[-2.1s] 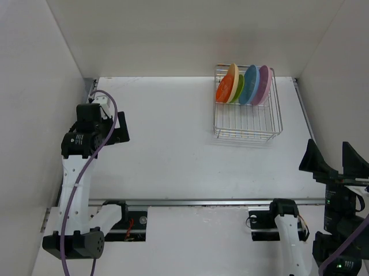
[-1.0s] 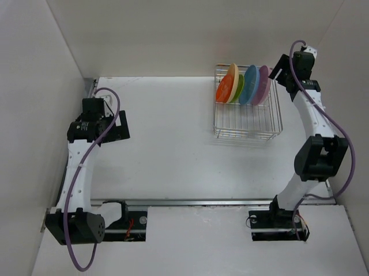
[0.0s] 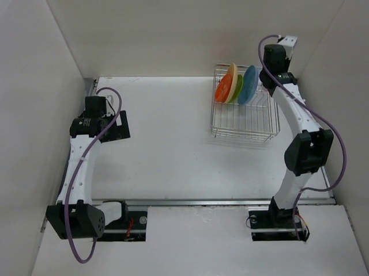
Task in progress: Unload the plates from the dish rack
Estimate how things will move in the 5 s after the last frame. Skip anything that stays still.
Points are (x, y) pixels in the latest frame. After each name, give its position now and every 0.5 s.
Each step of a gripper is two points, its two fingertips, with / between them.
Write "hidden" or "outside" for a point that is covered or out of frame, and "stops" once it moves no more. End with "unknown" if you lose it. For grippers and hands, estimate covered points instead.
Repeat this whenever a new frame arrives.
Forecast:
pink plate: hidden (216, 56) (158, 144) (162, 140) stops
blue plate: (248, 85) (248, 85) (248, 85) (248, 85) (248, 85) (248, 85) (257, 74) (266, 53) (210, 79) (163, 139) (161, 140)
robot's left gripper: (103, 139)/(127, 135) (94, 139)/(118, 134) (90, 139)/(115, 134) (91, 139)/(116, 134) (94, 138)/(119, 134) stops
robot's right gripper: (283, 70)/(286, 71) (231, 60)/(234, 59) (170, 138)/(171, 137) (175, 132)/(191, 130) (232, 70)/(254, 76) (246, 88)/(261, 93) (261, 88)/(261, 89) (301, 59)/(301, 60) (225, 78)/(225, 78) (179, 129)/(179, 129) (173, 132)/(182, 128)

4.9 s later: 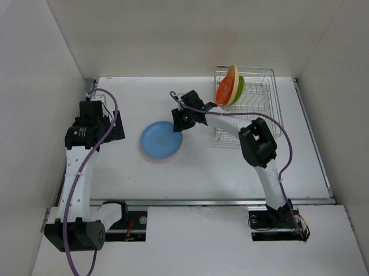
small green plate: (236, 90) (236, 90) (236, 90) (236, 90) (236, 90) (236, 90) (236, 90) (237, 90) (239, 89) (257, 68) (206, 78)
robot's left gripper: (94, 138)/(119, 134) (94, 138)/(119, 134) (95, 139)/(120, 135) (96, 139)/(120, 135) (96, 140)/(121, 136) (96, 140)/(121, 136) (96, 140)/(121, 136) (97, 140)/(121, 136) (97, 140)/(121, 136) (98, 140)/(122, 136) (115, 125)/(138, 128)
robot's right gripper: (174, 131)/(180, 129) (182, 124)/(197, 118) (191, 103)/(205, 99) (178, 138)/(188, 134) (177, 139)/(185, 136) (179, 128)/(188, 125) (243, 66)/(261, 70) (240, 95)/(248, 98) (243, 91)/(243, 92) (270, 68)/(271, 68) (216, 81)/(217, 81)

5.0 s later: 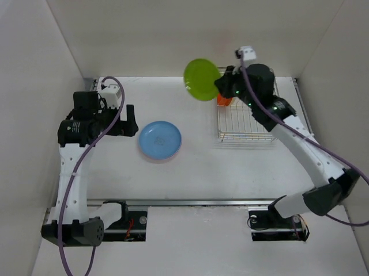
small green plate: (202, 79) (159, 132) (155, 139) (147, 122) (128, 115) (124, 115) stops
pale yellow plate: (232, 86) (232, 86) (232, 86) (232, 86) (232, 86) (232, 86) (233, 85) (236, 84) hidden (182, 77) (158, 131)
robot's left gripper: (115, 125)/(138, 128) (129, 131)/(147, 135) (140, 138)/(142, 138) (137, 129)/(138, 129) (117, 121)/(118, 120) (116, 126)/(119, 122) (112, 130)/(120, 119) (106, 131)/(116, 120) (103, 128)/(116, 119) (102, 128)/(115, 120) (99, 130)/(114, 123)
robot's right gripper: (216, 81)/(217, 81) (169, 127)/(170, 127) (164, 132)/(164, 132) (162, 123)/(170, 118) (175, 105)/(187, 100) (215, 80)/(234, 81) (228, 79)/(244, 82) (246, 83)/(247, 83) (259, 66)/(261, 66) (201, 72)/(203, 72) (168, 124)/(169, 124)

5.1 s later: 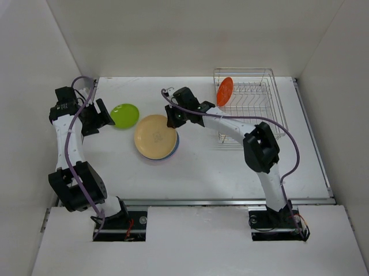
small orange plate: (225, 91) (225, 91) (225, 91) (225, 91) (226, 91) (235, 77) (192, 99) (155, 137) (147, 135) (127, 116) (124, 113)
robot's left gripper: (99, 131)/(114, 123) (99, 132)/(114, 124) (100, 132)/(114, 125) (101, 132)/(117, 127) (104, 133)/(120, 128) (105, 133)/(120, 129) (124, 130)/(138, 128) (135, 135)/(147, 136) (142, 138)/(143, 138) (117, 119)/(118, 119) (114, 119)/(117, 117)
robot's right gripper: (168, 125)/(169, 124) (169, 135)/(180, 129) (186, 112)/(199, 108) (230, 76)/(243, 79) (232, 89)/(233, 90) (249, 74)/(250, 74) (199, 96)/(200, 96) (162, 130)/(163, 130) (160, 130)/(161, 129) (169, 109)/(183, 105) (177, 116)/(191, 111)

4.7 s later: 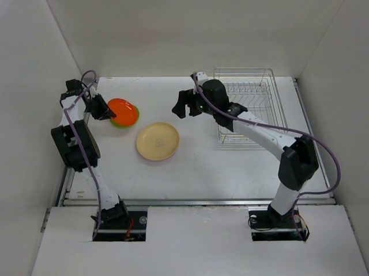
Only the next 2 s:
robot's left gripper: (115, 116)/(116, 115) (110, 124)/(118, 118) (104, 121)/(116, 117) (69, 139)/(93, 128) (71, 154)/(95, 143)
robot's right gripper: (173, 110)/(187, 105) (178, 115)/(193, 110) (190, 113)/(206, 108) (251, 122)/(272, 124) (268, 134)/(287, 136)

